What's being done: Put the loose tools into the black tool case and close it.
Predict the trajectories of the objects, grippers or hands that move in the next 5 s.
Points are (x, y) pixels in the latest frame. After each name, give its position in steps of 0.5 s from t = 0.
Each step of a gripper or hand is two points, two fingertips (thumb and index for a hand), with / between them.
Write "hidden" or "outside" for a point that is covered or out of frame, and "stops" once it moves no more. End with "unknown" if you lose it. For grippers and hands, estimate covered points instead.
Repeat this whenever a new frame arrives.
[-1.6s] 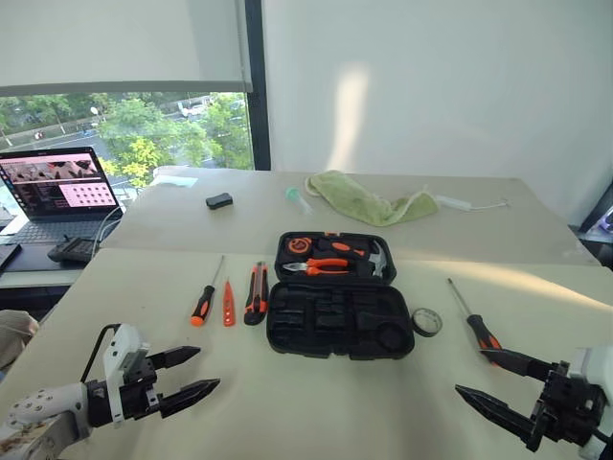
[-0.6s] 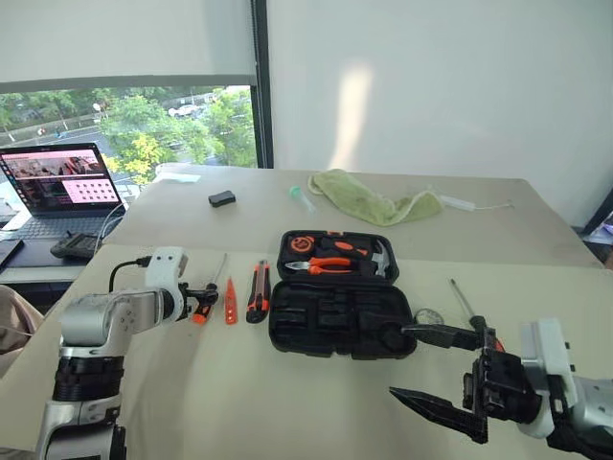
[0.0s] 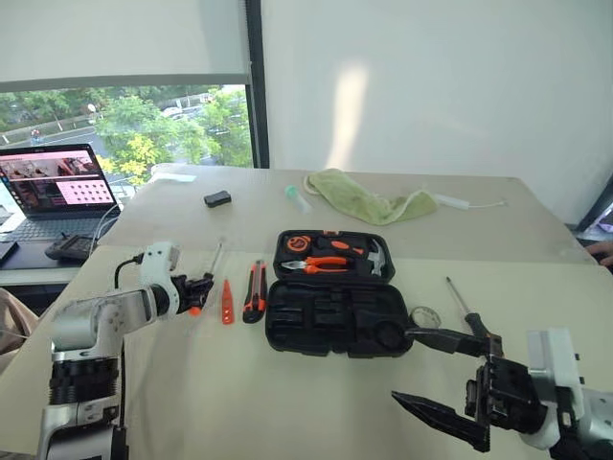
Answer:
black and orange screwdriver: (205, 283) (247, 285) (290, 288) (323, 289) (320, 287) (321, 288) (323, 293) (320, 293) stops
black and orange screwdriver: (476, 324) (479, 324) (483, 325) (486, 325) (487, 326) (487, 327) (487, 332) (484, 329) (485, 328) (483, 327) (461, 320)
orange voltage tester pen: (227, 302) (230, 302) (234, 301) (237, 301) (237, 301) (238, 302) (239, 306) (236, 306) (236, 305) (231, 306) (231, 305)
orange and black utility knife: (256, 292) (259, 292) (262, 292) (264, 291) (264, 291) (265, 292) (267, 296) (265, 296) (264, 295) (259, 295) (259, 295)
roll of black tape: (425, 320) (429, 321) (432, 322) (435, 323) (436, 324) (436, 325) (436, 329) (433, 327) stops
left gripper: (201, 281)/(214, 282) (241, 282)/(247, 286) (281, 283)/(281, 289) (313, 279)/(310, 288) (317, 264)/(316, 279) (313, 286)/(315, 302) (317, 292)/(316, 301) (314, 293)/(312, 304) (326, 296)/(323, 320) (328, 304)/(336, 348) (311, 300)/(323, 342)
right gripper: (404, 333)/(391, 392) (428, 338)/(406, 390) (453, 343)/(422, 387) (472, 346)/(434, 385) (472, 342)/(433, 383) (469, 340)/(430, 380) (469, 334)/(430, 370) (475, 313)/(433, 342) (495, 311)/(457, 327) (487, 324)/(465, 332) (470, 318)/(457, 327)
human hand on the left: outside outside outside outside outside outside (13, 269)/(20, 274) (15, 265)/(21, 270) (16, 256)/(21, 260) (11, 255)/(14, 260) outside

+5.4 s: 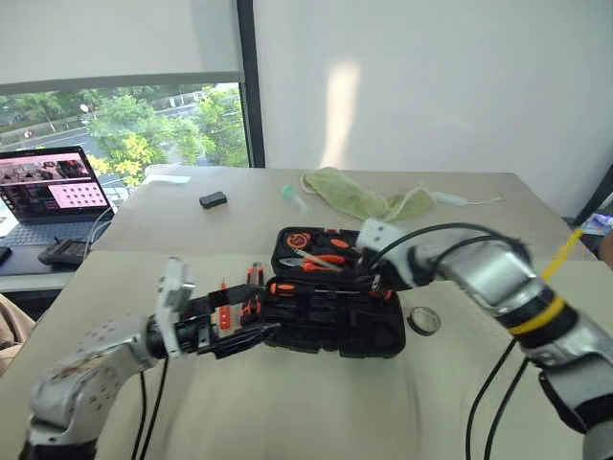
black tool case: (333, 293) (333, 293) (333, 292) (332, 292) (329, 292) (326, 292) (321, 292) (312, 292) (312, 294) (312, 296) (311, 299)
black and orange screwdriver: (309, 289) (309, 288) (309, 288) (308, 289) (306, 290) (303, 290) (298, 291) (290, 292) (293, 292) stops
black and orange screwdriver: (349, 275) (338, 299) (338, 298) (340, 298) (342, 298) (344, 298) (340, 297) (331, 296) (330, 302) (329, 306) (328, 310)
orange voltage tester pen: (224, 306) (225, 306) (224, 305) (223, 305) (221, 306) (218, 307) (212, 309) (205, 310) (209, 309) stops
orange and black utility knife: (253, 295) (253, 295) (253, 294) (251, 295) (249, 295) (247, 296) (241, 297) stops
roll of black tape: (423, 321) (425, 321) (424, 320) (422, 319) (419, 318) (416, 317) (410, 315) (402, 313) (407, 316) (410, 318) (408, 321)
left gripper: (265, 288)/(281, 326) (222, 311)/(243, 347) (229, 307)/(250, 342) (231, 306)/(253, 342) (232, 306)/(255, 342) (233, 307)/(256, 343) (235, 309)/(257, 345) (238, 307)/(262, 342) (238, 306)/(262, 340) (234, 309)/(258, 343) (233, 307)/(257, 341)
right gripper: (358, 271)/(351, 284) (354, 294)/(349, 306) (354, 294)/(348, 306) (356, 294)/(350, 306) (358, 294)/(351, 306) (359, 294)/(353, 307) (353, 293)/(347, 306) (345, 292)/(339, 305) (329, 284)/(322, 295) (322, 284)/(316, 295) (326, 307)/(321, 320)

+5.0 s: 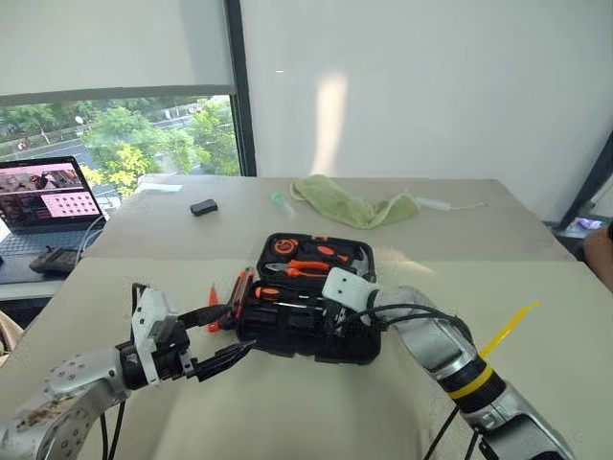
orange voltage tester pen: (213, 310) (213, 308) (215, 306) (216, 305) (222, 303) (247, 305) (273, 307) (281, 307) (277, 308) stops
left gripper: (233, 307)/(257, 341) (182, 297)/(209, 295) (190, 303)/(212, 294) (208, 304)/(226, 299) (216, 299)/(228, 301) (243, 300)/(249, 306) (269, 301)/(269, 311) (277, 301)/(276, 314) (273, 301)/(273, 315) (270, 290)/(268, 311) (274, 268)/(277, 279)
right gripper: (326, 307)/(321, 320) (327, 280)/(318, 305) (343, 279)/(327, 318) (353, 286)/(337, 328) (362, 294)/(345, 336) (368, 295)/(347, 337) (374, 297)/(350, 339) (377, 299)/(351, 339) stops

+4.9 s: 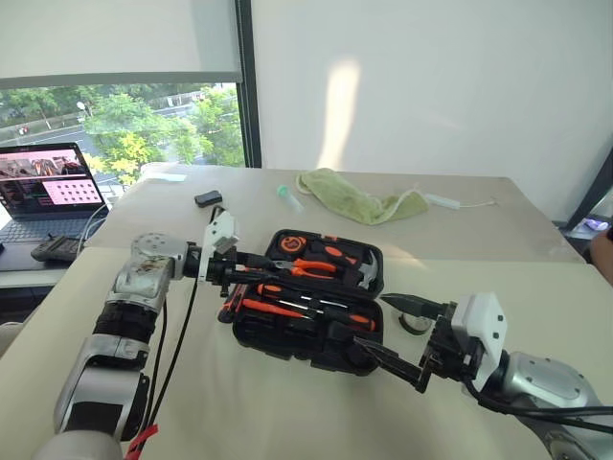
black tool case: (314, 301) (316, 301) (317, 305) (313, 305) (316, 305) (322, 305) (323, 306) (322, 306) (324, 307) (329, 306) (329, 306)
black and orange screwdriver: (296, 295) (298, 295) (299, 298) (296, 299) (298, 299) (303, 300) (305, 300) (303, 301) (305, 301) (309, 300) (311, 300)
black and orange screwdriver: (332, 314) (334, 314) (335, 317) (332, 317) (335, 317) (340, 319) (342, 319) (341, 320) (343, 320) (348, 320) (349, 320)
orange voltage tester pen: (273, 309) (275, 309) (277, 312) (275, 311) (277, 311) (282, 312) (284, 313) (282, 314) (284, 314) (288, 312) (289, 312)
orange and black utility knife: (239, 292) (240, 292) (243, 295) (239, 296) (242, 296) (246, 295) (247, 293) (242, 293) (243, 292) (250, 269) (284, 308)
roll of black tape: (415, 321) (416, 321) (416, 323) (413, 322) (415, 322) (420, 324) (420, 324) (419, 324) (421, 325) (426, 325) (428, 326)
left gripper: (275, 264)/(278, 277) (269, 285)/(276, 288) (277, 301)/(283, 303) (260, 279)/(268, 281) (238, 290)/(254, 289) (228, 305)/(248, 304) (238, 291)/(253, 297) (255, 270)/(271, 281) (238, 286)/(258, 296) (231, 280)/(250, 287) (258, 305)/(265, 321)
right gripper: (379, 296)/(353, 337) (379, 299)/(351, 339) (380, 300)/(352, 339) (377, 297)/(351, 338) (373, 298)/(348, 338) (370, 299)/(347, 339) (371, 299)/(348, 339) (376, 304)/(353, 345) (378, 306)/(355, 346) (381, 305)/(357, 345) (390, 310)/(364, 351)

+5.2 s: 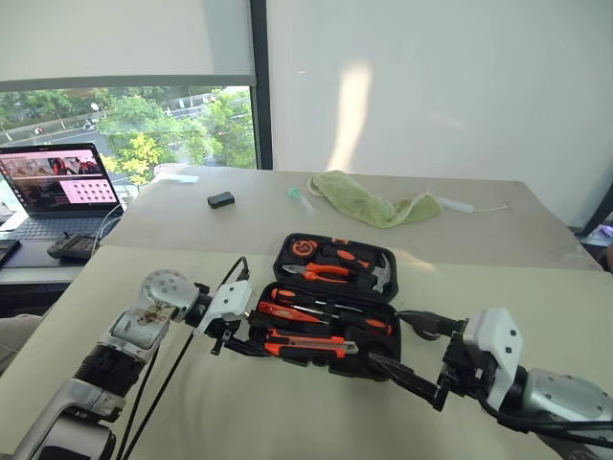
black tool case: (329, 306) (335, 306) (345, 298) (342, 297) (341, 298) (340, 298) (341, 299) (341, 301) (338, 300) (334, 299) (331, 298)
black and orange screwdriver: (310, 300) (316, 298) (326, 290) (322, 290) (321, 290) (321, 291) (322, 292) (322, 294) (318, 292) (315, 293) (312, 293)
black and orange screwdriver: (349, 320) (354, 319) (363, 310) (360, 310) (359, 310) (358, 310) (359, 311) (359, 313) (356, 312) (353, 312) (350, 311)
orange voltage tester pen: (288, 312) (295, 311) (306, 301) (303, 301) (300, 302) (299, 303) (300, 305) (301, 306) (297, 305) (294, 306) (291, 306)
orange and black utility knife: (304, 345) (307, 344) (320, 331) (318, 323) (314, 326) (313, 332) (314, 333) (313, 334) (310, 334) (307, 334) (305, 333)
roll of black tape: (427, 326) (432, 327) (438, 328) (435, 326) (433, 325) (433, 325) (433, 326) (433, 327) (430, 325) (425, 320) (406, 310)
left gripper: (272, 332)/(273, 354) (276, 330)/(276, 349) (290, 316)/(291, 337) (287, 310)/(288, 332) (285, 307)/(284, 331) (297, 304)/(297, 321) (311, 306)/(315, 310) (308, 312)/(314, 322) (309, 303)/(318, 333) (300, 329)/(311, 383) (290, 324)/(306, 374)
right gripper: (396, 314)/(368, 355) (416, 334)/(394, 382) (414, 333)/(393, 383) (414, 334)/(392, 383) (415, 335)/(392, 384) (415, 333)/(392, 381) (417, 330)/(392, 376) (425, 328)/(400, 366) (436, 314)/(408, 337) (424, 315)/(407, 331) (405, 307)/(392, 318)

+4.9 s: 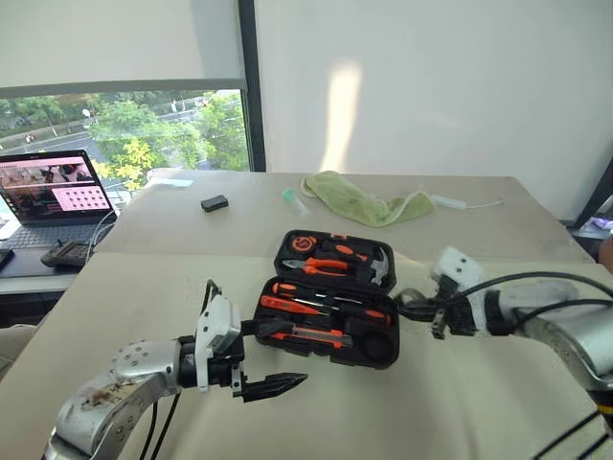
black tool case: (329, 298) (335, 299) (334, 298) (333, 297) (331, 297) (329, 294) (328, 292) (329, 298) (332, 298) (338, 299) (342, 300)
black and orange screwdriver: (349, 310) (354, 312) (353, 312) (351, 311) (350, 310) (348, 308) (347, 308) (348, 310) (352, 310) (358, 310) (361, 311)
orange voltage tester pen: (290, 306) (295, 306) (293, 305) (292, 305) (290, 305) (288, 304) (287, 304) (287, 310) (295, 308) (301, 309) (304, 310)
orange and black utility knife: (304, 333) (308, 334) (307, 334) (306, 334) (305, 333) (303, 331) (303, 332) (306, 338) (311, 335) (316, 335) (320, 336)
roll of black tape: (411, 303) (386, 340) (383, 344) (380, 346) (379, 345) (376, 340) (376, 341) (379, 344) (383, 342) (389, 344) (393, 345)
left gripper: (292, 326)/(308, 377) (281, 315)/(296, 362) (282, 289)/(294, 318) (283, 257)/(293, 265) (290, 247)/(297, 253) (286, 248)/(291, 254) (284, 247)/(288, 253) (260, 241)/(282, 249) (264, 277)/(286, 295) (273, 286)/(295, 303) (276, 285)/(298, 295)
right gripper: (410, 300)/(397, 310) (385, 334)/(374, 353) (384, 301)/(375, 315) (383, 257)/(377, 265) (384, 264)/(379, 269) (389, 260)/(385, 266) (389, 260)/(385, 266) (391, 262)/(374, 271) (394, 298)/(377, 322) (395, 311)/(384, 337) (397, 314)/(386, 340)

